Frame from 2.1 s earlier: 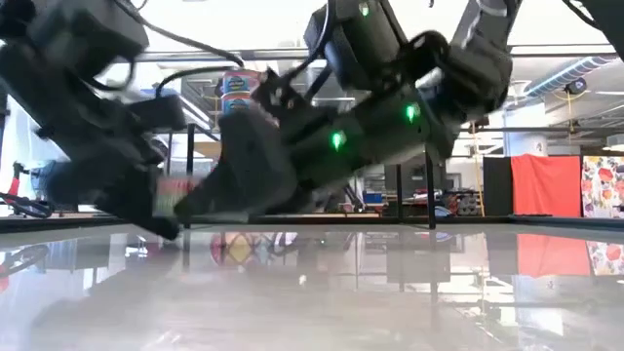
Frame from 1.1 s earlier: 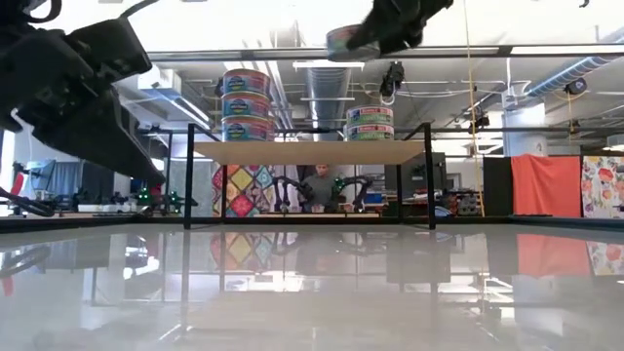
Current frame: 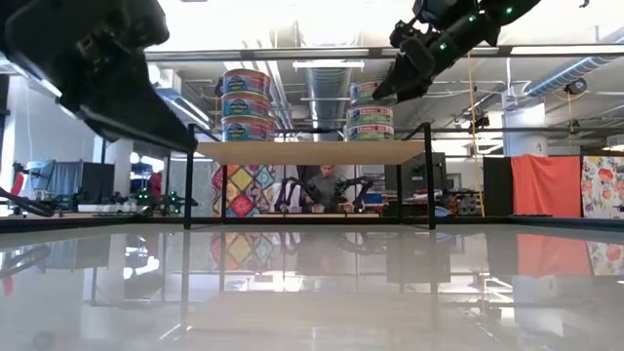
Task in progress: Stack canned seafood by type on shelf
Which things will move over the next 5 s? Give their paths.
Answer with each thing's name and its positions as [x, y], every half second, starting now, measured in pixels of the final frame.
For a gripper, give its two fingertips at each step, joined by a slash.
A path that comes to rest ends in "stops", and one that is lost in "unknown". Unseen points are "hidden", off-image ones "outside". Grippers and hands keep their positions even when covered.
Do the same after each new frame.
robot's left gripper: [192, 152]/[192, 148] [207, 127]/[208, 122] [230, 97]/[232, 91] [319, 51]/[325, 47] [362, 40]/[369, 41] [354, 65]/[356, 65] [354, 68]/[354, 68] [375, 86]/[375, 86] [376, 88]/[376, 88] [365, 103]/[365, 103] [364, 102]/[364, 102]
robot's right gripper: [374, 95]/[377, 103] [370, 101]/[375, 109] [369, 100]/[374, 108] [366, 103]/[372, 111] [366, 103]/[371, 110] [366, 103]/[371, 110] [366, 103]/[371, 111] [366, 104]/[372, 112] [367, 106]/[373, 114] [370, 109]/[377, 119] [378, 113]/[383, 123]

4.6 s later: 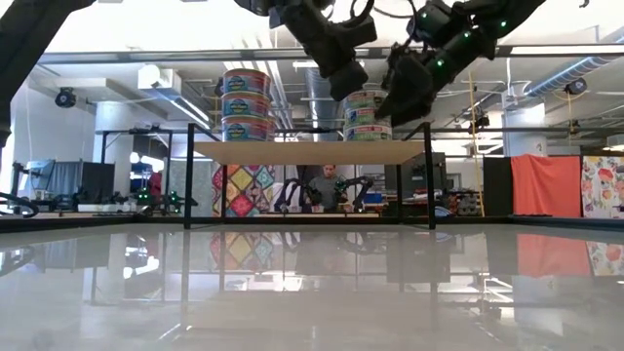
robot's left gripper: [363, 105]/[363, 105] [366, 95]/[366, 95] [351, 48]/[351, 48] [339, 30]/[339, 30] [314, 31]/[314, 31] [301, 34]/[301, 34] [300, 37]/[300, 37] [303, 34]/[303, 34] [303, 31]/[303, 31] [303, 29]/[303, 29] [301, 21]/[301, 21]
robot's right gripper: [374, 113]/[380, 123] [380, 108]/[385, 118] [382, 90]/[390, 99] [390, 83]/[402, 88] [381, 89]/[392, 94] [378, 81]/[392, 87] [386, 90]/[401, 89] [381, 87]/[394, 92] [392, 92]/[408, 90] [380, 91]/[394, 92] [385, 81]/[399, 79]

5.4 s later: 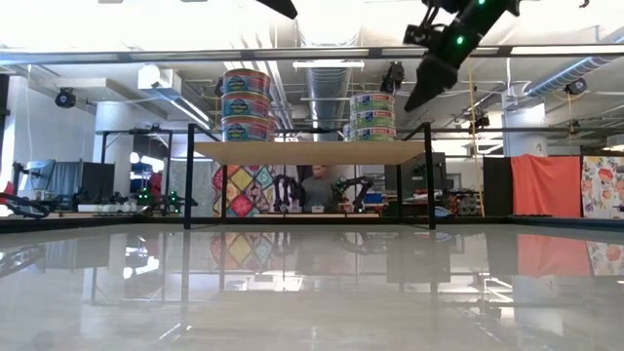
robot's left gripper: [295, 17]/[295, 17] [294, 11]/[294, 11] [293, 11]/[293, 11] outside [251, 42]/[251, 42] [192, 57]/[192, 57] [158, 48]/[158, 48] [168, 82]/[168, 82] [164, 97]/[164, 97] [164, 116]/[164, 116] [164, 121]/[164, 121]
robot's right gripper: [405, 106]/[409, 97] [399, 132]/[403, 115] [392, 132]/[395, 118] [406, 86]/[409, 92] [406, 16]/[384, 63] outside outside [495, 32]/[494, 32] [495, 52]/[495, 52] [499, 75]/[499, 75] [500, 97]/[500, 98]

